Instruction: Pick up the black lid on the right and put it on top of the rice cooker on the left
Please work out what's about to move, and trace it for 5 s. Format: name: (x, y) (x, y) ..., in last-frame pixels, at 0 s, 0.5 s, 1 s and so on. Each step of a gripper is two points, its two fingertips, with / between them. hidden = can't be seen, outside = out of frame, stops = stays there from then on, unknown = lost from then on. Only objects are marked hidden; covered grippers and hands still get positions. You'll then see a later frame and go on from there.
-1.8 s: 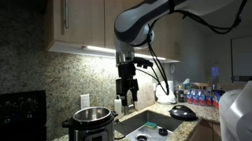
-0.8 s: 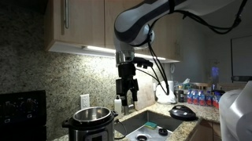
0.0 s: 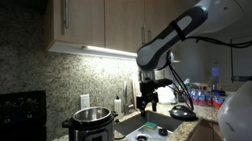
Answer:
gripper: (153, 111)/(143, 117) (175, 100)/(167, 107) (176, 102)/(168, 108) (177, 104)/(169, 110) (181, 102)/(175, 109) (184, 102)/(178, 109) (184, 103)/(178, 110) (182, 102)/(177, 109) (184, 101)/(179, 108) (187, 102)/(183, 109) (186, 105)/(183, 109)

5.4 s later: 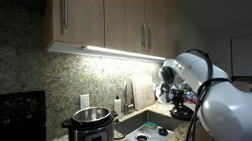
black cooker lid: (183, 113) (183, 114) (183, 112) (182, 109) (181, 106) (181, 103) (180, 100) (175, 99) (170, 99) (166, 99) (162, 101)
gripper: (184, 107)/(183, 109) (185, 111)/(185, 112) (185, 106)/(185, 107) (185, 104)/(185, 104) (186, 99)/(186, 100) (185, 96)/(185, 96) (182, 93)/(182, 94) (177, 93)/(177, 93) (172, 91)/(172, 92) (167, 91)/(167, 92) (164, 93)/(164, 93)

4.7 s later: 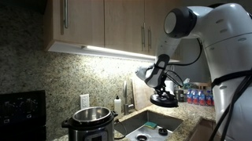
black cooker lid: (164, 99) (161, 102) (157, 105) (156, 107) (155, 108) (151, 106) (145, 100) (138, 97) (133, 96) (127, 99) (120, 102)
gripper: (166, 92)/(166, 92) (163, 94)/(162, 94) (159, 95)/(159, 96) (157, 98)/(157, 98) (157, 99)/(157, 99) (152, 98)/(152, 98) (147, 91)/(146, 91) (139, 88)/(139, 89) (134, 87)/(134, 87) (129, 89)/(129, 90) (121, 92)/(121, 93)

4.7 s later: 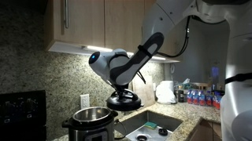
black cooker lid: (124, 101) (116, 102) (107, 104) (100, 106) (96, 108) (93, 111) (91, 112) stops
gripper: (125, 91)/(125, 91) (118, 93)/(118, 93) (110, 92)/(110, 92) (100, 95)/(100, 95) (93, 96)/(93, 96) (91, 98)/(91, 99) (91, 100)/(91, 100) (94, 99)/(94, 100) (97, 96)/(97, 101) (98, 92)/(98, 103) (97, 90)/(97, 103)

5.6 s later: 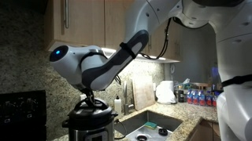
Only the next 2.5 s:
gripper: (95, 89)/(95, 103) (90, 91)/(89, 105) (98, 79)/(97, 92) (128, 82)/(125, 93) (149, 80)/(142, 87) (160, 76)/(153, 81)

